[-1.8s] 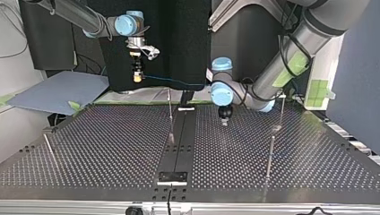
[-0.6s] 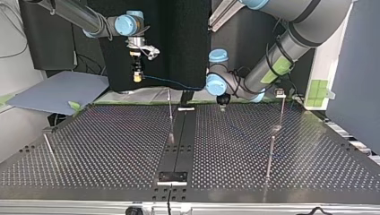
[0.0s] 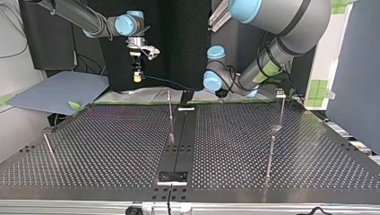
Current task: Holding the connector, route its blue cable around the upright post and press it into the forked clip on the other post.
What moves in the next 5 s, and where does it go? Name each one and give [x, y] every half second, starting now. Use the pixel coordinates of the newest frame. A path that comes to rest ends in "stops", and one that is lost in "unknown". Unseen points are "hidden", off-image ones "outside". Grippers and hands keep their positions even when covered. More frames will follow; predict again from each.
blue cable with connector: [224, 112] [226, 111] [229, 110] [232, 110] [234, 109] [235, 109] stops
robot's left gripper: [223, 99] [216, 94] [205, 93] [198, 90] [198, 88] [191, 87] [189, 88] stops

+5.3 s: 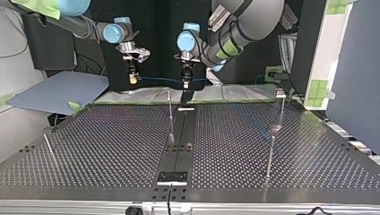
blue cable with connector: [234, 107] [224, 112] [219, 115] [217, 115] [216, 115] [215, 115] [215, 115] [214, 116] [214, 116] [213, 117] [211, 118]
robot's left gripper: [186, 87] [184, 87] [183, 92] [183, 94] [185, 94] [185, 92] [185, 92] [186, 90] [186, 93] [184, 97] [183, 104]
robot's right gripper: [135, 80] [131, 81] [129, 84] [127, 86] [127, 86] [126, 85] [122, 89] [122, 87] [120, 88] [118, 90] [115, 97]

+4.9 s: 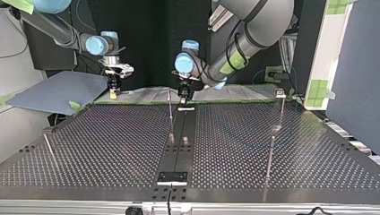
robot's left gripper: [183, 102] [184, 106] [185, 104] [185, 104] [184, 99] [181, 93] [180, 86] [181, 79] [178, 82] [183, 79] [181, 78]

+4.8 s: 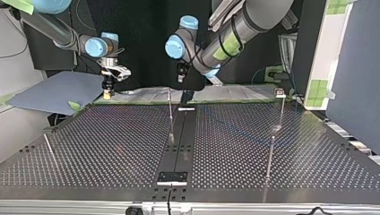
blue cable with connector: [213, 116] [213, 116] [213, 116] [213, 116] [213, 116] [215, 115] [217, 114] [218, 114] stops
robot's right gripper: [109, 96] [109, 96] [109, 95] [109, 93] [114, 89] [121, 89] [125, 86] [122, 90] [125, 87] stops

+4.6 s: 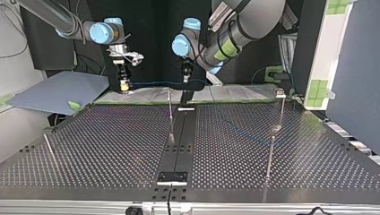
robot's left gripper: [186, 79] [183, 83] [182, 84] [182, 90] [185, 89] [186, 88] [183, 89] [182, 90] [180, 91] stops

